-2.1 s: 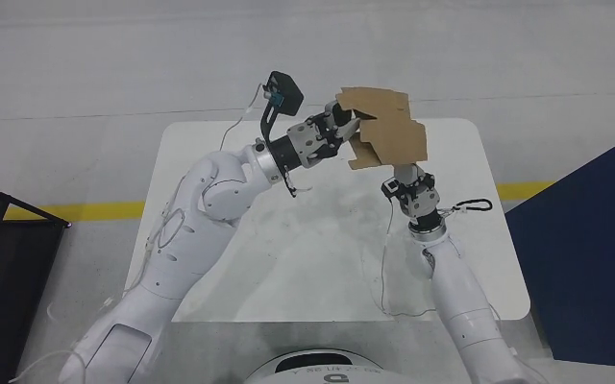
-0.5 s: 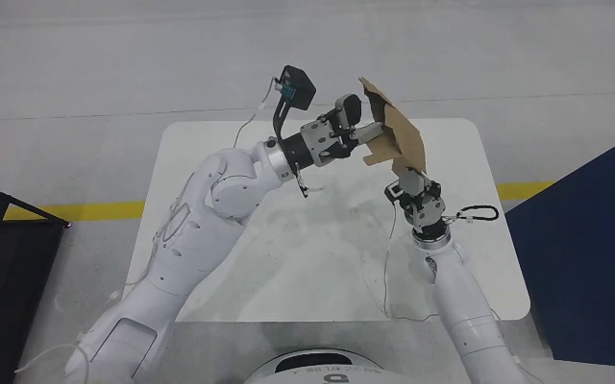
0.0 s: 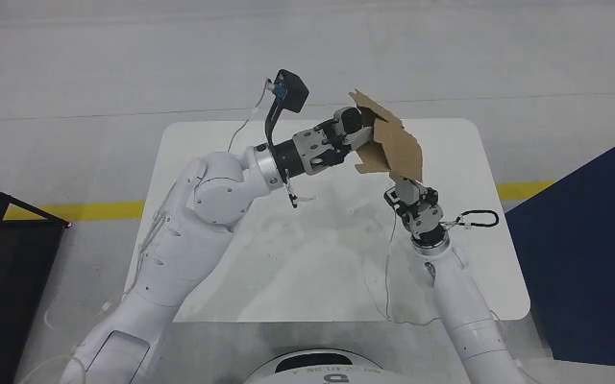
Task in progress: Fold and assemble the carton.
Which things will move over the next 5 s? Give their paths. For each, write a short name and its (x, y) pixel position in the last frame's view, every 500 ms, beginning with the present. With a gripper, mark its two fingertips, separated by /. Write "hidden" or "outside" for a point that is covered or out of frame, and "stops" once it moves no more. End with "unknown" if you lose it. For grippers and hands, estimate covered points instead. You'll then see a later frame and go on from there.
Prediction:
brown cardboard carton: (390, 140) (396, 149) (394, 153) (389, 157) (381, 161) (382, 163) (384, 164) (382, 187) (373, 212) (382, 183) (390, 172)
robot's left gripper: (360, 118)/(379, 140) (367, 142)/(380, 165) (372, 148)/(382, 175) (364, 142)/(373, 172) (299, 108)/(312, 145) (356, 100)/(373, 153) (324, 87)/(348, 133) (360, 94)/(383, 150) (378, 122)/(381, 190) (337, 74)/(358, 135) (336, 85)/(361, 150)
robot's right gripper: (408, 175)/(407, 175) (400, 183)/(399, 183) (398, 181)/(397, 182) (398, 180)/(398, 180) (409, 177)/(409, 178) (401, 179)/(401, 179) (401, 184)/(401, 184) (382, 188)/(382, 189) (383, 187)/(383, 187) (405, 172)/(405, 173) (401, 169)/(401, 170)

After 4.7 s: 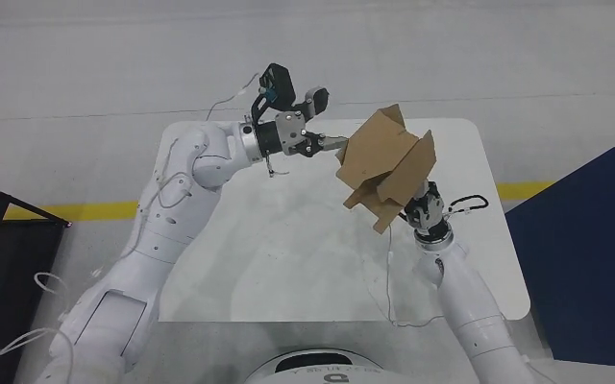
brown cardboard carton: (387, 166) (392, 176) (397, 186) (401, 194) (388, 183) (366, 166) (367, 165) (374, 166) (381, 167) (389, 167) (391, 160)
robot's left gripper: (326, 94)/(347, 152) (357, 98)/(373, 175) (364, 108)/(361, 193) (371, 107)/(370, 191) (369, 86)/(373, 176) (325, 98)/(339, 176) (362, 136)/(357, 211) (366, 139)/(362, 220) (355, 131)/(359, 218) (374, 131)/(375, 219) (374, 119)/(378, 211)
robot's right gripper: (410, 168)/(410, 169) (402, 169)/(402, 170) (404, 168)/(403, 168) (398, 167)/(398, 168) (397, 166)/(397, 166) (392, 162)/(392, 162) (391, 162)/(391, 163) (393, 165)/(393, 165) (395, 169)/(394, 169) (399, 170)/(399, 171) (400, 170)/(400, 171)

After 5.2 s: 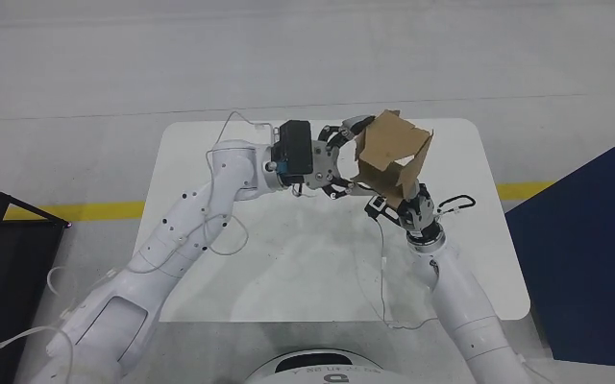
brown cardboard carton: (392, 156) (395, 156) (404, 150) (404, 147) (404, 144) (416, 139) (428, 143) (440, 144) (437, 138) (435, 132) (425, 132)
robot's left gripper: (371, 113)/(377, 205) (377, 113)/(380, 207) (384, 118)/(389, 183) (374, 97)/(388, 173) (371, 90)/(394, 166) (393, 100)/(413, 173) (409, 108)/(424, 165) (426, 118)/(437, 151) (419, 108)/(434, 147) (399, 85)/(424, 148) (328, 63)/(359, 123)
robot's right gripper: (401, 170)/(400, 171) (401, 169)/(400, 169) (401, 169)/(401, 169) (404, 170)/(404, 170) (409, 170)/(409, 170) (413, 169)/(413, 169) (417, 167)/(417, 167) (421, 164)/(421, 165) (420, 163)/(420, 164) (418, 167)/(418, 167) (410, 167)/(410, 167)

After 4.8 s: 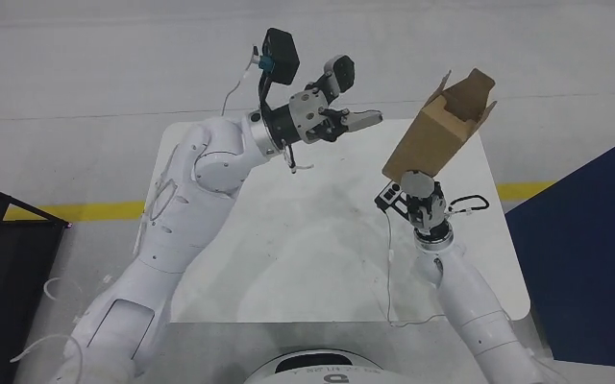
brown cardboard carton: (440, 129) (402, 138) (373, 153) (361, 161) (366, 160) (363, 163) (365, 164) (371, 164) (375, 164) (368, 163) (361, 169)
robot's left gripper: (351, 64)/(379, 127) (313, 56)/(351, 116) (309, 62)/(346, 117) (331, 82)/(358, 141) (340, 95)/(357, 157) (337, 40)/(362, 133) (377, 65)/(385, 149) (389, 70)/(394, 155) (391, 77)/(395, 161) (316, 19)/(342, 99) (366, 60)/(372, 142)
robot's right gripper: (417, 167)/(416, 168) (384, 181)/(384, 181) (362, 192)/(361, 193) (355, 199)/(354, 200) (359, 199)/(358, 200) (355, 199)/(354, 199) (367, 203)/(367, 204) (364, 204)/(364, 205) (364, 202)/(364, 203) (357, 203)/(357, 204) (359, 205)/(359, 205)

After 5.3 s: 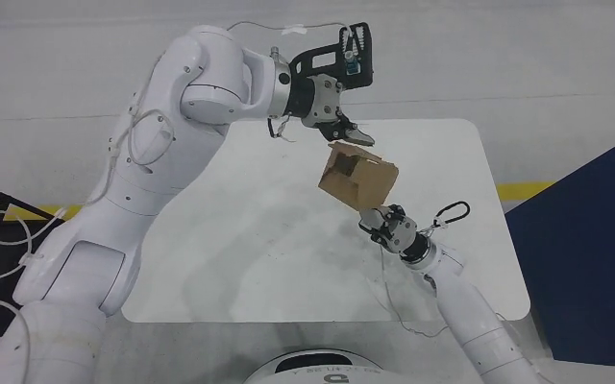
brown cardboard carton: (358, 177) (357, 170) (366, 159) (344, 169) (322, 190) (316, 195) (318, 190) (325, 188) (323, 183) (322, 179) (323, 175)
robot's left gripper: (366, 73)/(367, 153) (362, 53)/(372, 138) (348, 31)/(369, 116) (294, 66)/(317, 129) (295, 91)/(311, 149) (318, 105)/(329, 166) (317, 108)/(327, 172) (317, 128)/(322, 163) (315, 142)/(317, 168) (313, 148)/(314, 172) (299, 128)/(301, 175)
robot's right gripper: (364, 201)/(364, 202) (362, 197)/(362, 198) (370, 186)/(370, 187) (354, 196)/(354, 196) (330, 226)/(330, 227) (327, 229)/(326, 230) (327, 226)/(327, 227) (335, 221)/(335, 221) (335, 211)/(335, 212) (334, 204)/(334, 205) (338, 197)/(338, 198)

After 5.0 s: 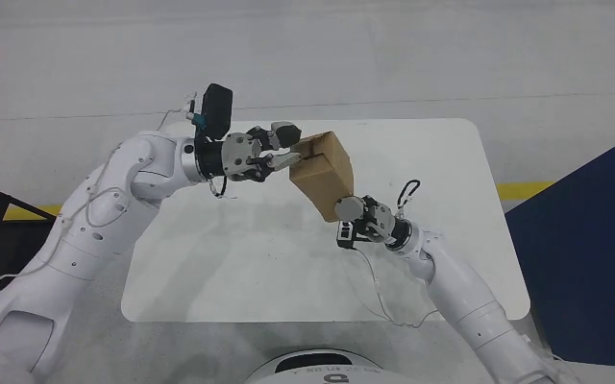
robot's left gripper: (299, 128)/(301, 175) (231, 59)/(226, 111) (251, 75)/(271, 112) (284, 88)/(290, 138) (278, 73)/(297, 118) (309, 108)/(310, 161) (298, 96)/(302, 152) (285, 75)/(297, 129) (263, 58)/(290, 101) (298, 80)/(319, 124) (281, 76)/(305, 110)
robot's right gripper: (338, 197)/(338, 198) (338, 199)/(338, 200) (333, 210)/(333, 210) (336, 209)/(336, 209) (330, 217)/(330, 218) (335, 217)/(335, 218) (339, 209)/(339, 210) (340, 202)/(340, 203) (338, 201)/(338, 202) (338, 197)/(338, 198) (329, 199)/(329, 199)

